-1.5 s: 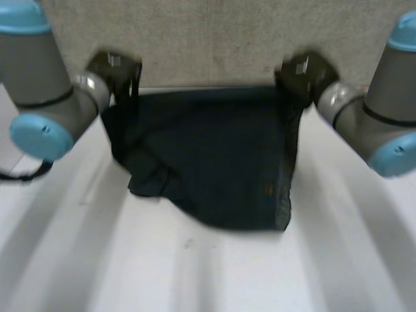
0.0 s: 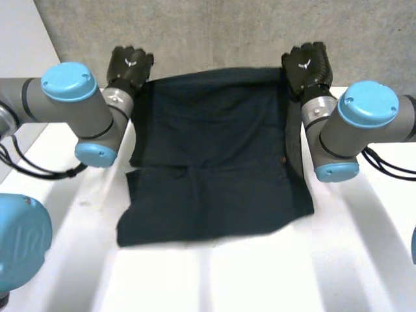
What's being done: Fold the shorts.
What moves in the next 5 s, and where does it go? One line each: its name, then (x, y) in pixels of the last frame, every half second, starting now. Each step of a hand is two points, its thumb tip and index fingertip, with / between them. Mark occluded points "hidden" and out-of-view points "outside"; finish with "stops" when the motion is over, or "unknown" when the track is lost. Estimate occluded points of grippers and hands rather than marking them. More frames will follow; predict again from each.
dark shorts: (216, 157) (217, 165) (217, 167) (217, 166) (215, 183) (212, 207) (211, 200) (207, 195) (204, 189) (205, 180) (207, 169)
left robot hand: (142, 89)/(150, 75) (144, 157)/(164, 122) (145, 234)/(161, 183) (140, 239)/(153, 205) (129, 252)/(145, 227) (117, 265)/(138, 239) (128, 210)/(143, 192) (129, 196)/(140, 178) (128, 186)/(137, 166) (130, 170)/(141, 143) (133, 150)/(148, 111)
right robot hand: (292, 83)/(285, 69) (313, 167)/(293, 133) (316, 211)/(294, 177) (309, 204)/(290, 182) (316, 215)/(295, 193) (325, 243)/(298, 211) (314, 248)/(287, 213) (307, 246)/(286, 218) (305, 225)/(285, 195) (299, 194)/(280, 159) (291, 156)/(274, 114)

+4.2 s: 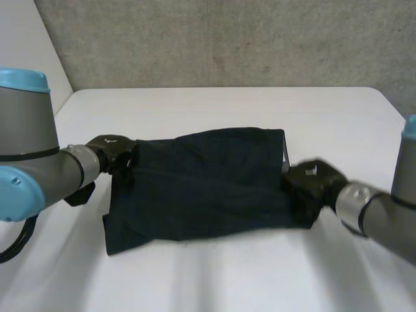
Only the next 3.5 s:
dark shorts: (203, 187) (206, 176) (208, 165) (206, 164) (208, 169) (215, 177) (221, 183) (224, 187)
left robot hand: (127, 182)/(136, 162) (131, 162)/(144, 130) (135, 142)/(151, 98) (139, 173)/(156, 134) (140, 174)/(155, 128) (139, 153)/(150, 95) (173, 187)/(178, 136) (198, 216)/(200, 172)
right robot hand: (304, 216)/(284, 186) (295, 179)/(278, 141) (287, 141)/(271, 96) (290, 166)/(278, 141) (257, 181)/(243, 162) (200, 189)/(179, 169) (230, 195)/(209, 164) (261, 198)/(241, 159)

